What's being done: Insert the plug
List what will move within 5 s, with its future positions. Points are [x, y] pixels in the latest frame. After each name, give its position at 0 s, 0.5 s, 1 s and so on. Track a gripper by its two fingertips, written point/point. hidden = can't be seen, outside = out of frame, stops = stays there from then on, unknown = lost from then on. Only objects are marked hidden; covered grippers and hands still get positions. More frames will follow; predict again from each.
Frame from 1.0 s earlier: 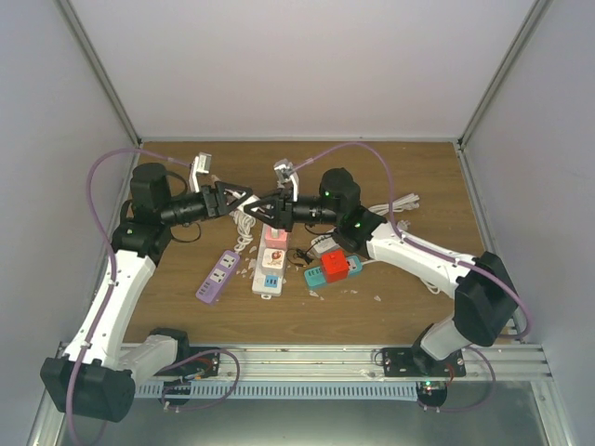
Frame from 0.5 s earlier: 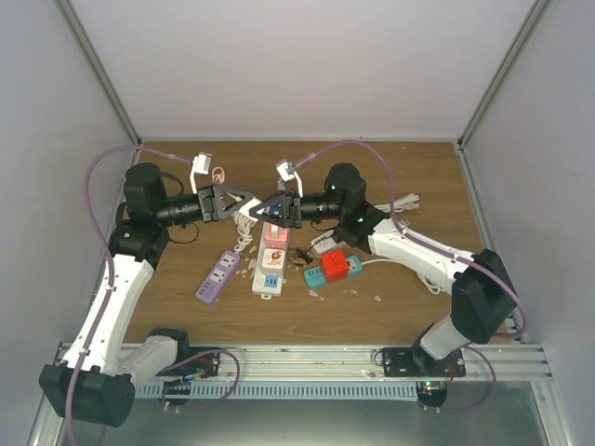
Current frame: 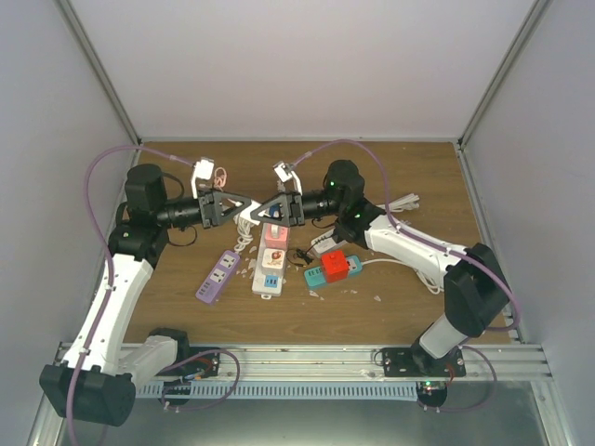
white charger plug with pink cable: [249, 211] [245, 206] [222, 241] [202, 259] [214, 268] [213, 269] [209, 274] [204, 275] [210, 283] [220, 284] [235, 279]
purple power strip: [218, 277] [218, 277] [218, 277] [218, 277] [223, 278] [223, 278] [223, 278] [224, 279] [231, 283] [236, 285] [236, 285]
robot's left gripper: [248, 201]/[250, 202] [237, 195]/[243, 196] [213, 232]/[222, 231] [192, 248]/[201, 245] [205, 259]/[214, 256] [203, 261]/[211, 257] [198, 266]/[206, 262] [190, 267]/[199, 263] [201, 278]/[210, 275] [210, 271]/[219, 268] [231, 266]/[240, 267]
robot's right gripper: [252, 215]/[252, 214] [274, 208]/[281, 203] [293, 206]/[306, 200] [294, 210]/[308, 204] [295, 214]/[310, 208] [296, 215]/[311, 210] [298, 217]/[314, 212] [299, 218]/[314, 214] [300, 220]/[316, 215] [305, 218]/[322, 214] [308, 217]/[326, 213]

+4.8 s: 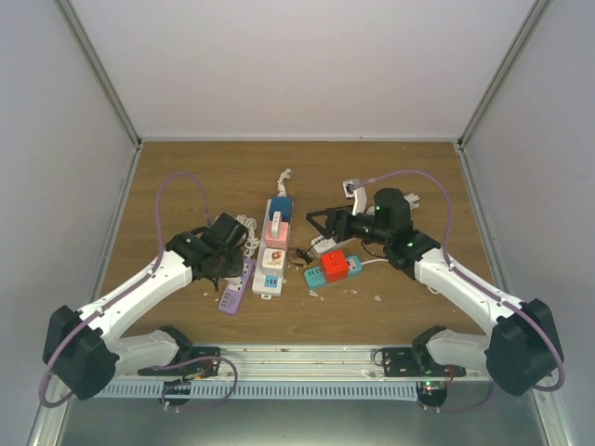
robot's left gripper: [226, 266]/[235, 265] [230, 269]/[239, 269] [229, 273]/[239, 273] [233, 271]/[242, 272] [237, 281]/[247, 282] [227, 285]/[247, 285] [224, 278]/[255, 275] [231, 279]/[263, 276] [221, 277]/[253, 272] [204, 212]/[242, 213] [150, 207]/[190, 207]
robot's right gripper: [308, 216]/[325, 212] [308, 217]/[326, 213] [308, 217]/[326, 213] [308, 217]/[326, 214] [308, 217]/[326, 214] [308, 217]/[326, 214] [308, 220]/[327, 217] [316, 215]/[339, 215] [334, 201]/[361, 206] [388, 192]/[426, 198] [448, 202]/[488, 217]

